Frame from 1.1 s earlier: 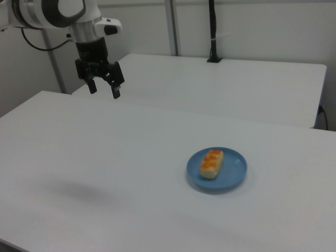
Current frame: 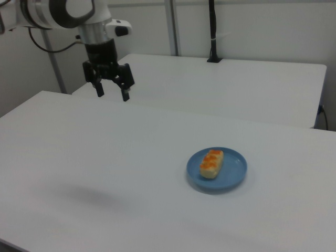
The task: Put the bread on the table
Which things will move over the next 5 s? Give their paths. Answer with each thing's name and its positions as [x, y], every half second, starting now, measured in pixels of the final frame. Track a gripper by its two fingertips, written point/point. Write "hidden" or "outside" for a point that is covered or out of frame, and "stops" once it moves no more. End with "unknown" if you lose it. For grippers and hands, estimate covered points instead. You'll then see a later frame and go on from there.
toasted bread loaf: [212, 164] [212, 164] [212, 164] [212, 164] [213, 163] [215, 163] [215, 162] [208, 159] [193, 151] [178, 144] [164, 143]
gripper: [126, 100]/[103, 96] [173, 118]/[147, 115] [209, 150]/[184, 145] [223, 162]/[198, 157] [226, 170]/[202, 165] [230, 167]/[206, 162] [228, 167]/[204, 161] [226, 170]/[204, 163] [221, 165]/[215, 163] [195, 143]/[188, 142] [158, 147]/[151, 146]

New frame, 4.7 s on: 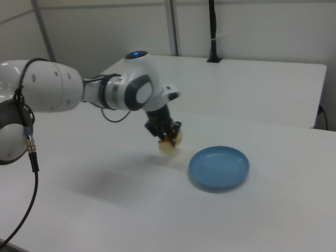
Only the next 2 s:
toasted bread loaf: [171, 140] [158, 145] [149, 149] stops
gripper: [174, 145]/[167, 145] [155, 147]/[144, 146] [156, 139]/[136, 137] [132, 113]/[111, 113] [112, 99]/[91, 98]

